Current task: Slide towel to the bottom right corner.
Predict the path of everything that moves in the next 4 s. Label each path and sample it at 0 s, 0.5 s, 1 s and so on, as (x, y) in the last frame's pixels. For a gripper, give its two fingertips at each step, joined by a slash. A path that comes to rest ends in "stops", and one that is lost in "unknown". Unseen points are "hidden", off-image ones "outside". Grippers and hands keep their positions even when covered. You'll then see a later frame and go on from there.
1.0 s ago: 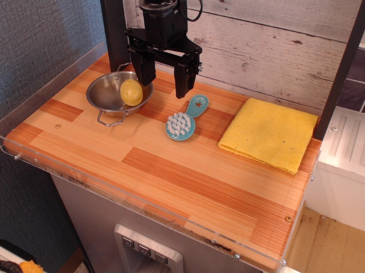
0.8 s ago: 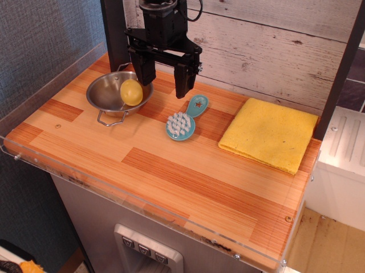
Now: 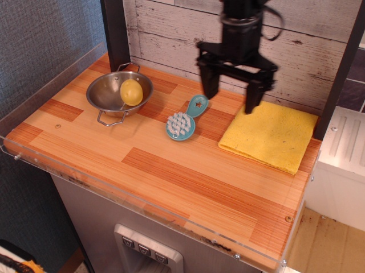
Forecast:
yellow towel: (270, 134) (271, 134) (273, 134) (271, 146) (256, 195) (258, 188) (249, 193) stops
black robot gripper: (210, 98)/(249, 113) (239, 117)/(279, 132) (254, 137)/(291, 154) (252, 150)/(290, 167) (239, 199)/(282, 223) (248, 178)/(292, 206) (250, 157)/(297, 188) (237, 146)/(285, 176) (224, 135)/(273, 164)

